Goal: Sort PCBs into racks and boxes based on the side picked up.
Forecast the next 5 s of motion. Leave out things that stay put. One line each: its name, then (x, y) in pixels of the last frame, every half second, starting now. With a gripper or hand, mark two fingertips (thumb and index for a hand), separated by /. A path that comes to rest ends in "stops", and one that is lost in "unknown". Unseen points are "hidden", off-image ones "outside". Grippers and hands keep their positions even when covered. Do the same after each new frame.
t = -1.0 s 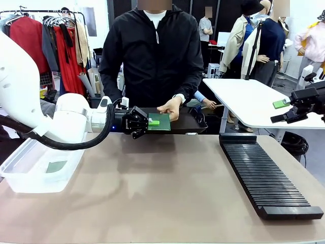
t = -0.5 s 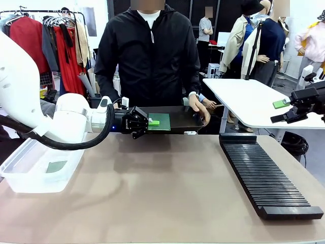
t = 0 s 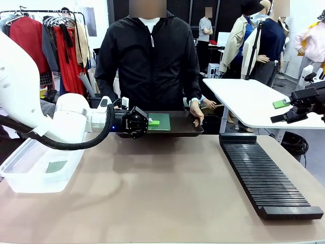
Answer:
green circuit board: (159, 122) (152, 120) (119, 112) (84, 110) (58, 114) (53, 119) (55, 130) (53, 142) (57, 149) (60, 152) (61, 157)
black tray: (159, 124) (161, 121) (163, 123) (165, 123) stops
hand on the left: (120, 119)/(116, 124) (122, 118)/(118, 123) (124, 121)/(119, 125) (127, 119)/(122, 124) stops
hand on the right: (197, 116)/(201, 125) (199, 114)/(202, 123) (201, 117)/(205, 126) (203, 117)/(207, 126) (203, 116)/(207, 126) stops
robot's left gripper: (159, 125)/(159, 125) (152, 123)/(152, 123) (119, 114)/(119, 114) (81, 111)/(81, 111) (54, 113)/(54, 114) (52, 120)/(51, 120) (55, 129)/(55, 129) (53, 143)/(52, 143) (56, 151)/(56, 151) (62, 153)/(58, 155) (65, 150)/(51, 157)

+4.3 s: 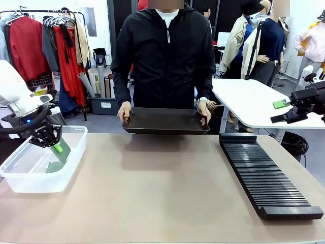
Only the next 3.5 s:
green circuit board: (60, 150) (61, 155) (61, 160) (61, 163) stops
robot's left gripper: (60, 152)/(59, 152) (64, 154)/(54, 160) (64, 136)/(45, 145) (64, 133)/(44, 142) (64, 134)/(44, 143) (67, 131)/(49, 141) (68, 102)/(62, 118) (70, 93)/(70, 110)

